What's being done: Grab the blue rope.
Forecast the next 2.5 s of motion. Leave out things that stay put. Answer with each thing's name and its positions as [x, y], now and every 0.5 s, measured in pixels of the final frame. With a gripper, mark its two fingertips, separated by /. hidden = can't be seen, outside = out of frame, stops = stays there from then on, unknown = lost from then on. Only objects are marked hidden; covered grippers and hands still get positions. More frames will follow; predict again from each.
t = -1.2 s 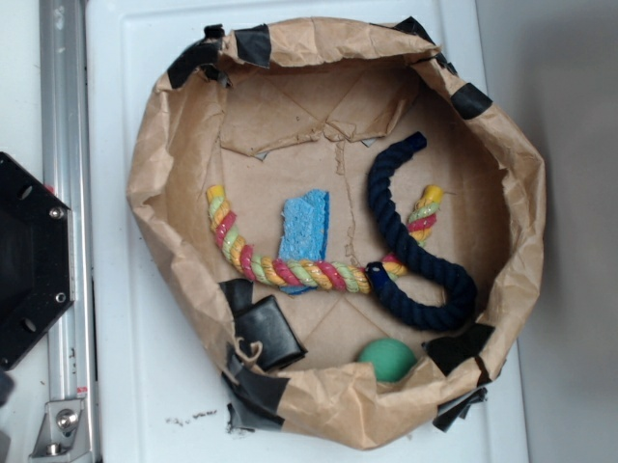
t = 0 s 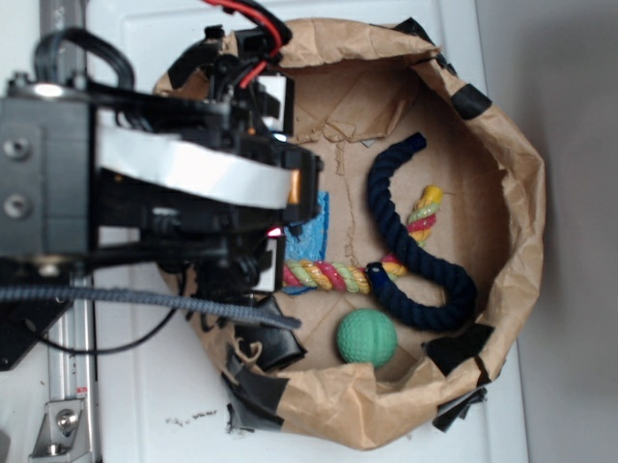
dark blue rope: [413, 246] [413, 246] [413, 246] [419, 251] [423, 260] [414, 264]
multicolored rope: [320, 253] [320, 253] [320, 253] [338, 253] [351, 259] [338, 270]
blue sponge: [304, 240] [304, 240] [304, 240] [295, 241] [293, 242] [290, 248]
green ball: [366, 339] [365, 340] [364, 342] [364, 342] [366, 349] [367, 359]
black robot gripper: [270, 264]/[277, 102] [304, 257]/[326, 115] [338, 249]/[375, 127] [370, 265]/[431, 149] [375, 271]/[414, 177] [360, 278]/[380, 212]

